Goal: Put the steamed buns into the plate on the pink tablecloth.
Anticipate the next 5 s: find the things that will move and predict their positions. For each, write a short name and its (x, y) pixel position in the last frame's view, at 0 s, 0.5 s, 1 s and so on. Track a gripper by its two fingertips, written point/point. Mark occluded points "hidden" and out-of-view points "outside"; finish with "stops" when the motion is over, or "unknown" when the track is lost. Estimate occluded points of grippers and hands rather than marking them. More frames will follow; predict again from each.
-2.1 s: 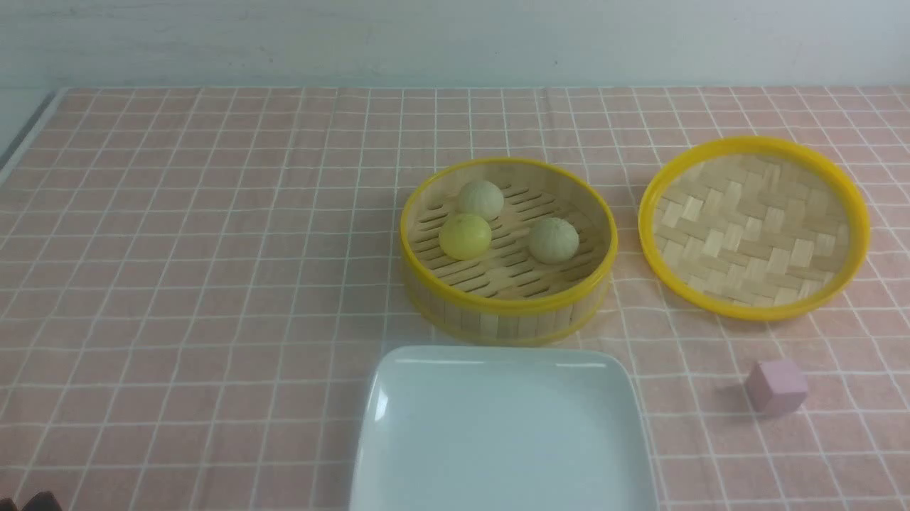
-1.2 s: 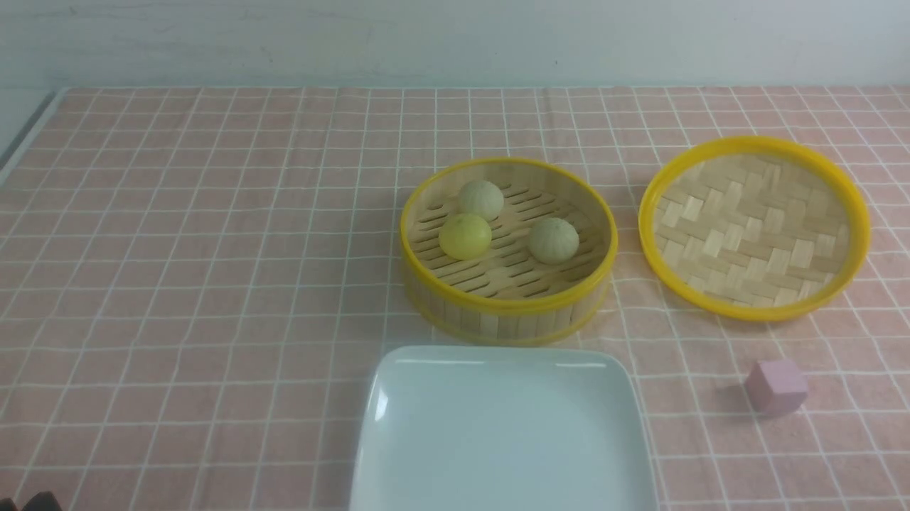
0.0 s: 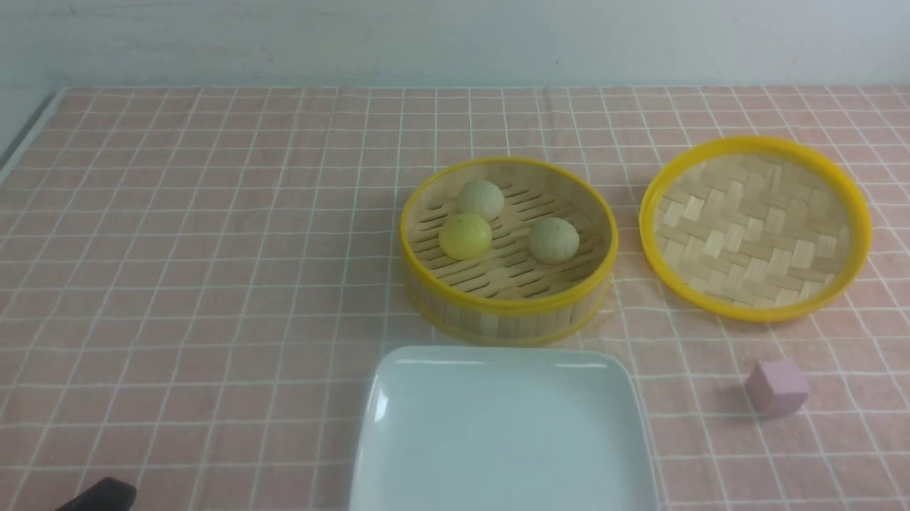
white steamed bun: (553, 240) (553, 240) (553, 240) (554, 241) (557, 272) (557, 408) (557, 438) stops
yellow steamed bun: (465, 236) (465, 236) (465, 236) (465, 236) (465, 236) (465, 236) (465, 236) (465, 236) (465, 236) (459, 224) (448, 225)
robot's left gripper: outside/(112, 494) (151, 462)/(151, 462) (226, 487)/(226, 487) (223, 469)/(226, 468) (216, 447)/(221, 445) (214, 444)/(220, 441) (203, 449)/(211, 446) (251, 379)/(260, 377) (441, 200)/(471, 202) (460, 236)/(489, 244) (445, 150)/(447, 151)
robot's right gripper: outside outside (685, 436)/(688, 436) (548, 228)/(576, 226) (565, 227)/(567, 227) (558, 427)/(563, 425) (584, 387)/(614, 369) outside outside outside outside

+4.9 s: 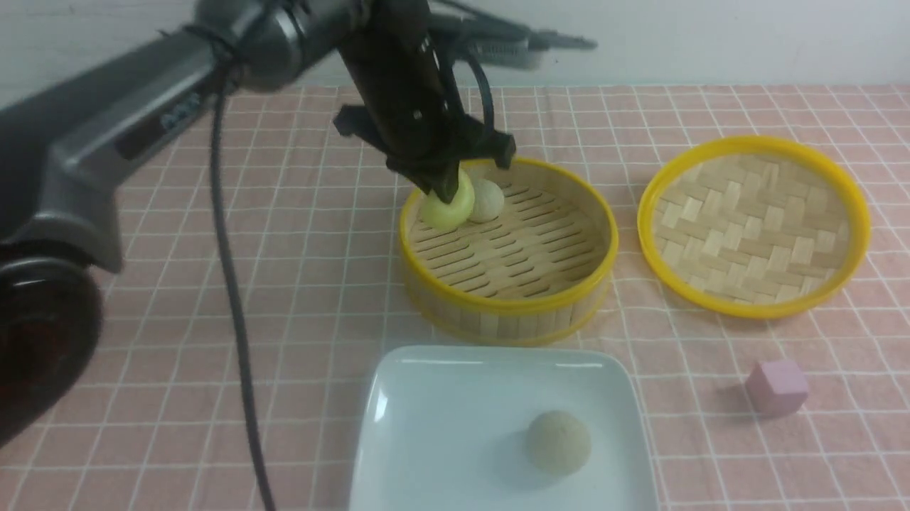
yellow steamed bun: (446, 202) (454, 321) (461, 440) (456, 438) (452, 437) (449, 436) (449, 436) hidden (449, 436) stops
white steamed bun: (481, 200) (481, 200) (481, 200) (479, 201) (478, 202) (463, 151) (427, 21) hidden (496, 373) (488, 393) (489, 393)
robot's left gripper: (459, 190)/(461, 191) (407, 311)/(411, 311) (451, 407)/(492, 411) (476, 216)/(478, 216) (472, 175)/(509, 173) (489, 185)/(491, 184) outside (519, 510)/outside (514, 354)/(519, 354) (488, 370)/(515, 368) (497, 314)/(540, 311)

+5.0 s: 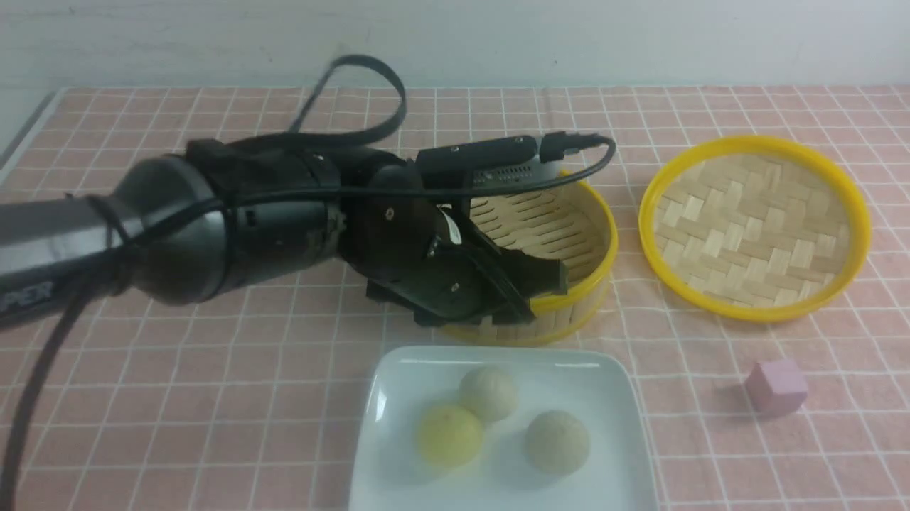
robot's left gripper: (497, 314)/(540, 311) (464, 275)/(467, 275) (448, 306)/(448, 306) (438, 319)/(441, 320) (423, 322)/(426, 322) (276, 268)/(281, 269) outside outside (108, 419)/(114, 419) (90, 444)/(99, 444) (34, 505)/(47, 504)

